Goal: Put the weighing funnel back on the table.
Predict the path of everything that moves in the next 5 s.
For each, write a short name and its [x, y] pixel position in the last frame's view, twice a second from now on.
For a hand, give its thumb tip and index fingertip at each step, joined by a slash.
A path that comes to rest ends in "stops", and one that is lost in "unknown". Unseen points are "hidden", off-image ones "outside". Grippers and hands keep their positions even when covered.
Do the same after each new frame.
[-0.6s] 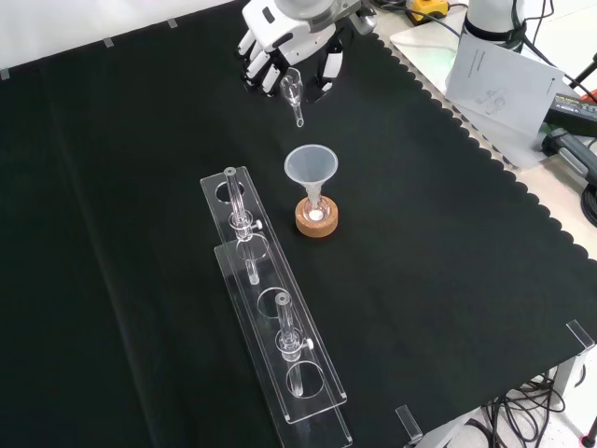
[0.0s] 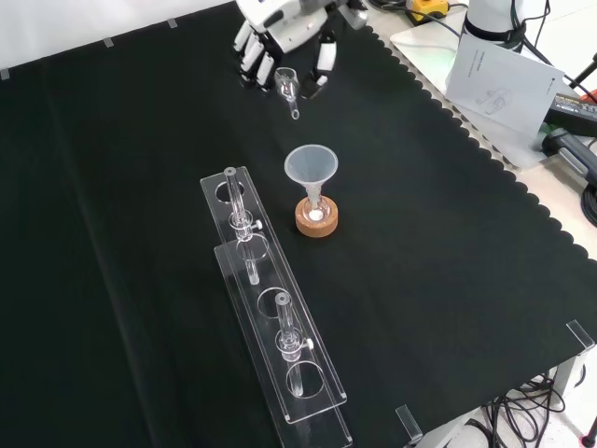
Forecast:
glass weighing funnel: [288, 90] [273, 88] [257, 88] [241, 101] [230, 130] [227, 150] [227, 165] [226, 176] [225, 182] [223, 190] [225, 194]
five-fingered robot hand: [305, 95]/[266, 89] [291, 93]/[250, 86] [275, 93]/[234, 85] [259, 106]/[219, 100] [248, 133]/[208, 130] [245, 153]/[205, 153] [246, 168]/[207, 169] [244, 178]/[206, 179] [243, 183]/[205, 185] [242, 189]/[203, 193] [245, 191]/[206, 198]

